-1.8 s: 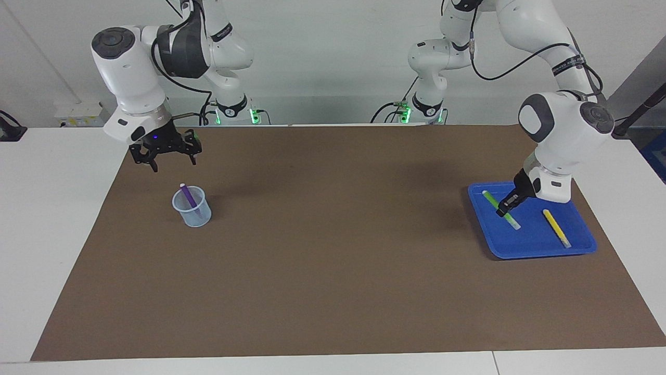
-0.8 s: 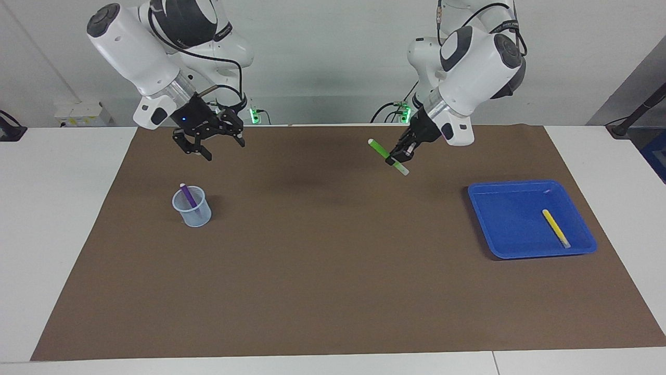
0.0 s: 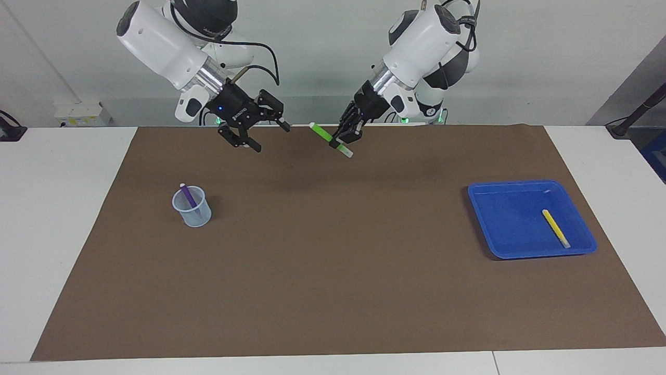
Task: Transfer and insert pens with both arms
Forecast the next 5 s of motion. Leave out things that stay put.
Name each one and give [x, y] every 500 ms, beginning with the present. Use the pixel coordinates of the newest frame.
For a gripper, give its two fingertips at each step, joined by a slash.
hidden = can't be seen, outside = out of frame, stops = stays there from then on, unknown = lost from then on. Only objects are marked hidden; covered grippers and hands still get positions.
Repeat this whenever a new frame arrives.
green pen: [331, 140] [323, 143] [318, 143] [318, 142] [316, 141] [316, 142] [314, 144] [304, 150] [281, 159] [245, 168] [211, 173]
robot's left gripper: [332, 146]/[333, 142] [324, 148]/[323, 144] [320, 149]/[320, 145] [321, 149]/[320, 145] [318, 147]/[317, 143] [318, 148]/[317, 144] [316, 149]/[315, 145] [319, 152]/[316, 136] [354, 155]/[361, 136] [437, 167]/[454, 153] [496, 168]/[522, 161]
robot's right gripper: [261, 149]/[288, 131] [276, 143]/[301, 122] [297, 138]/[317, 122] [302, 137]/[315, 126] [303, 138]/[312, 131] [304, 138]/[309, 134] [302, 139]/[307, 135] [295, 144]/[300, 141] [271, 156]/[277, 153] [236, 165]/[242, 163] [200, 168]/[207, 167]

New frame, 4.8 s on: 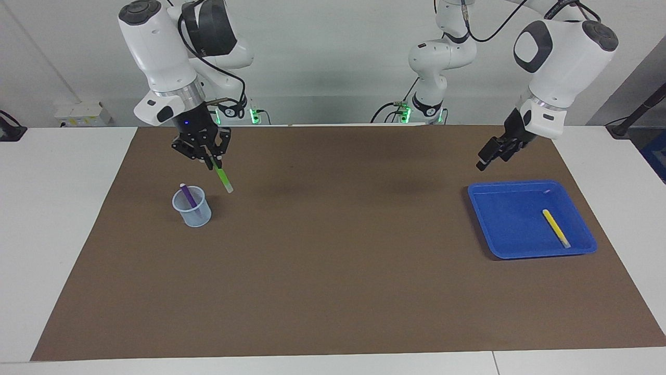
green pen: [221, 172] [193, 175] [188, 177] [183, 182] [185, 190] [186, 200] [188, 204] [193, 206] stops
robot's left gripper: [483, 168]/[506, 160] [524, 180]/[553, 174] [541, 199]/[571, 196] [547, 208]/[576, 205] [540, 213]/[567, 211] [540, 218]/[562, 216] [542, 219]/[558, 217] [545, 219]/[553, 219] [546, 219]/[551, 218] [545, 215]/[550, 214] [537, 212]/[541, 211]
robot's right gripper: [211, 168]/[218, 166] [182, 168]/[189, 167] [179, 169]/[186, 168] [173, 174]/[180, 173] [174, 180]/[181, 179] [176, 192]/[183, 191] [174, 197]/[187, 196] [163, 195]/[195, 193] [161, 192]/[194, 191] [158, 184]/[191, 183] [152, 171]/[186, 170]

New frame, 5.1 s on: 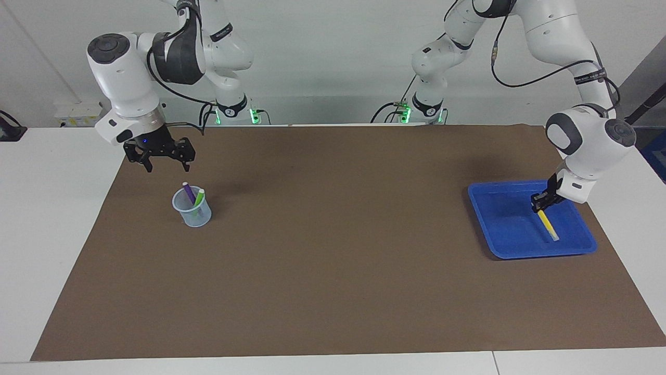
yellow pen: [545, 221] [512, 216] [481, 205] [453, 198] [422, 190] [371, 177] [329, 159] [312, 149] [297, 140] [292, 136] [291, 135]
robot's left gripper: [536, 211]/[540, 210] [498, 207]/[502, 205] [470, 199]/[472, 196] [453, 201]/[452, 197] [411, 189]/[410, 185] [358, 176]/[357, 172] [317, 156]/[316, 152] [299, 146]/[297, 142] [285, 134]/[283, 131] [278, 129]/[277, 126] [278, 129]/[277, 126]
robot's right gripper: [151, 170]/[186, 169] [146, 155]/[182, 155] [151, 146]/[187, 144] [163, 136]/[198, 132] [187, 132]/[220, 127] [207, 130]/[237, 119] [238, 125]/[267, 111] [252, 123]/[281, 107] [259, 127]/[286, 113] stops

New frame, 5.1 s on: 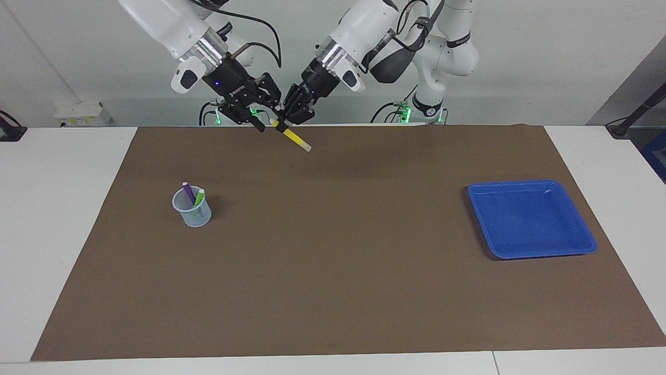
yellow pen: [291, 135] [291, 135] [291, 135] [291, 135] [291, 135] [292, 135] [293, 135] [288, 137] [265, 146] [235, 153] [206, 156]
robot's left gripper: [278, 129]/[277, 126] [278, 129]/[276, 125] [278, 129]/[276, 125] [279, 129]/[277, 126] [279, 129]/[277, 126] [279, 129]/[277, 126] [281, 131]/[275, 117] [291, 137]/[284, 118] [335, 153]/[330, 133] [418, 175]/[412, 154] [488, 173]/[488, 154]
robot's right gripper: [264, 129]/[284, 118] [268, 128]/[283, 121] [269, 128]/[283, 120] [273, 127]/[279, 124] [273, 127]/[279, 124] [273, 127]/[279, 124] [276, 127]/[282, 124] [275, 128]/[280, 125] [254, 138]/[261, 136] [223, 145]/[229, 144] [191, 148]/[198, 148]

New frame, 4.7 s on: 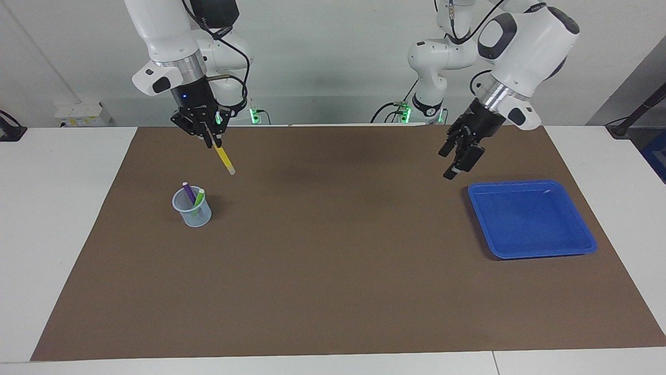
yellow pen: [223, 155] [194, 157] [176, 162] [177, 172] [179, 183] [183, 195] [186, 203] [191, 209] stops
robot's left gripper: [450, 177]/[444, 156] [495, 168]/[504, 150] [516, 153]/[537, 140] [511, 148]/[537, 141] [508, 147]/[537, 144] [513, 148]/[545, 144] stops
robot's right gripper: [211, 146]/[218, 145] [176, 150]/[184, 150] [167, 156]/[174, 156] [166, 165]/[173, 165] [168, 174]/[175, 174] [173, 188]/[179, 188] [174, 197]/[180, 197] [166, 195]/[187, 196] [157, 190]/[190, 191] [149, 183]/[183, 184] [139, 175]/[176, 177]

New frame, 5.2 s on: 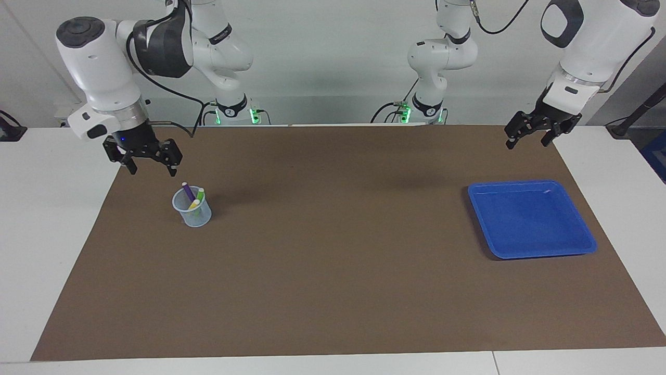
robot's right gripper: [136, 172]/[173, 174] [130, 168]/[169, 169] [129, 169]/[167, 170] [126, 170]/[165, 171] [124, 171]/[164, 172] [115, 164]/[156, 166] [111, 158]/[153, 160] [110, 158]/[152, 160] [112, 156]/[154, 158] [115, 143]/[156, 145] [114, 142]/[155, 144]

